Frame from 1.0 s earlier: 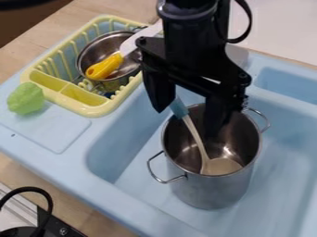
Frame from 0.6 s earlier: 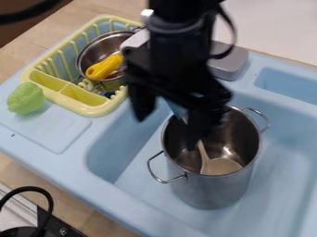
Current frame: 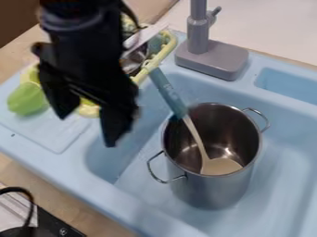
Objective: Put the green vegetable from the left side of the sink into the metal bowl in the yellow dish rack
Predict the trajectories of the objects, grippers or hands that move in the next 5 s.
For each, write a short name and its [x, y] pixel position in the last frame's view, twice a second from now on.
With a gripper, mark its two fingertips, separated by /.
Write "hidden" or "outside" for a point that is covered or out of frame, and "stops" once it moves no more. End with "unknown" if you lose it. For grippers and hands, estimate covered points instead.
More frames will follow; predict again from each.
green toy vegetable: [26, 98] [26, 98] [26, 98] [26, 98] [27, 98] [33, 89] [41, 74] [57, 59] [102, 46] [117, 60] [119, 67]
black robot gripper: [63, 119]/[110, 146] [20, 97]/[67, 115] [0, 83]/[44, 99] [0, 85]/[35, 100] [4, 98]/[40, 111] [14, 96]/[52, 107] [21, 81]/[59, 90] [37, 67]/[73, 75] [84, 55]/[116, 63] [99, 65]/[133, 75] [94, 62]/[132, 72]

